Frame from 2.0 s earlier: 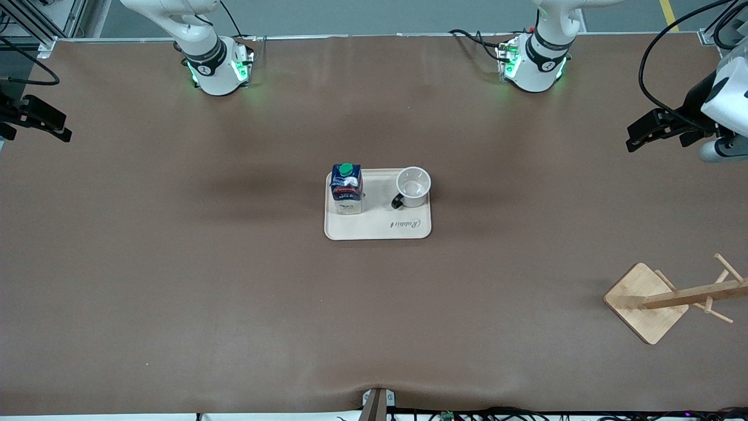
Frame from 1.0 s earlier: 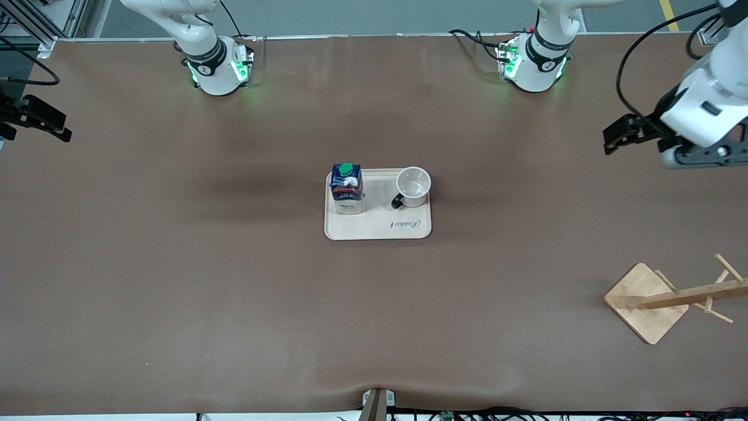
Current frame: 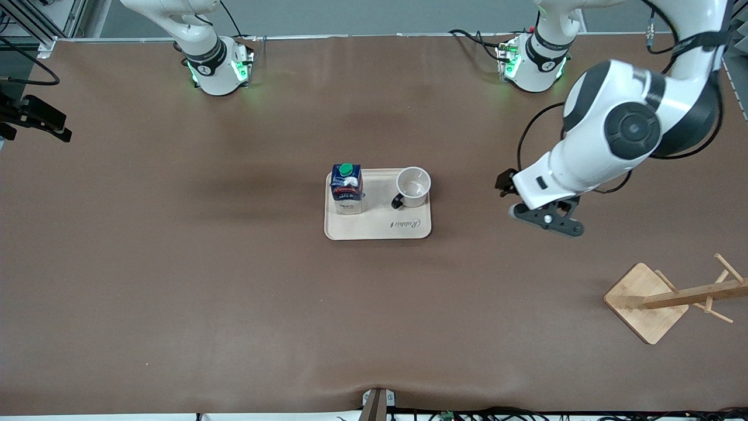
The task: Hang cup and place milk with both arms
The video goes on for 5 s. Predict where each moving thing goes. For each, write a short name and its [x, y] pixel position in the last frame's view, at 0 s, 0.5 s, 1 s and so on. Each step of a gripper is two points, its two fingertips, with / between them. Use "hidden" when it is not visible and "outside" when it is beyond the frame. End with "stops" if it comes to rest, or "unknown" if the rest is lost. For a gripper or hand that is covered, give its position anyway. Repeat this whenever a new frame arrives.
white smiley mug: [411, 187] [411, 187] [411, 187] [411, 187] hidden hidden hidden [444, 207] [538, 221] [616, 227] [666, 220]
robot's left gripper: [504, 193]/[542, 206] [451, 197]/[484, 213] [424, 190]/[453, 207] [417, 188]/[445, 203] [412, 184]/[431, 196] [417, 191]/[425, 197] [420, 200]/[421, 200] [460, 215]/[462, 215] [559, 225]/[561, 225] [637, 228]/[640, 228] [690, 225]/[692, 225]
robot's right gripper: [16, 135]/[68, 137] [17, 136]/[68, 138] [17, 136]/[68, 138] [17, 136]/[68, 138] [17, 136]/[68, 138] [17, 136]/[68, 138] [17, 136]/[68, 138] [17, 136]/[68, 138] [20, 139]/[71, 141] [24, 144]/[74, 145] [55, 185]/[101, 183]

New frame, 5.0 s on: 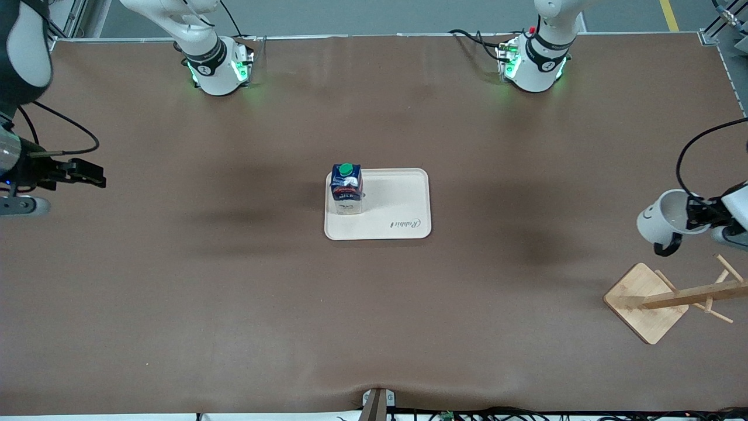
white smiley mug: [666, 220] [693, 216] [702, 226] [706, 234] [712, 239] [712, 247] [707, 255] [704, 265] stops
blue and white milk carton: [347, 188] [347, 188] [347, 188] [347, 188] [347, 188] [347, 188] [339, 188] [311, 189] [226, 185] [144, 197] [146, 197]
robot's left gripper: [690, 225]/[692, 225] [718, 223]/[720, 223] [726, 232]/[729, 232] [726, 241]/[729, 242] [736, 246]/[738, 247] [735, 251]/[737, 252] [729, 252]/[743, 256] [729, 245]/outside [736, 239]/outside [730, 232]/outside [720, 224]/outside
robot's right gripper: [55, 185]/[101, 183] [88, 177]/[130, 174] [170, 158]/[206, 161] [269, 150]/[304, 162] [326, 166]/[358, 178] [327, 170]/[359, 182] [333, 171]/[357, 180] [311, 171]/[331, 181] [198, 175]/[220, 181] [103, 190]/[123, 195] [120, 183]/[137, 187]

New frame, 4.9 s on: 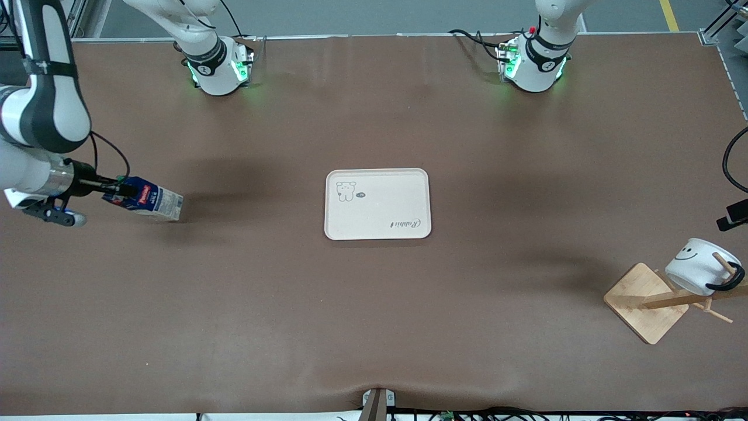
blue and white milk carton: [145, 198] [154, 191] stops
robot's left gripper: [722, 226]/outside [704, 215]/outside [690, 207]/[737, 204] [680, 207]/[725, 203] [684, 207]/[736, 204] [686, 207]/[739, 204] [675, 187]/[729, 185] [666, 165]/[719, 162] [653, 146]/[705, 144] [650, 140]/[701, 138] [636, 139]/[688, 137]
robot's right gripper: [117, 186]/[134, 190] [126, 178]/[142, 182] [123, 174]/[148, 180] [120, 173]/[149, 181] [98, 165]/[130, 172] [74, 164]/[109, 172] [40, 181]/[79, 189] [36, 166]/[82, 171] [32, 133]/[80, 138] [41, 124]/[88, 128] [40, 124]/[87, 128]

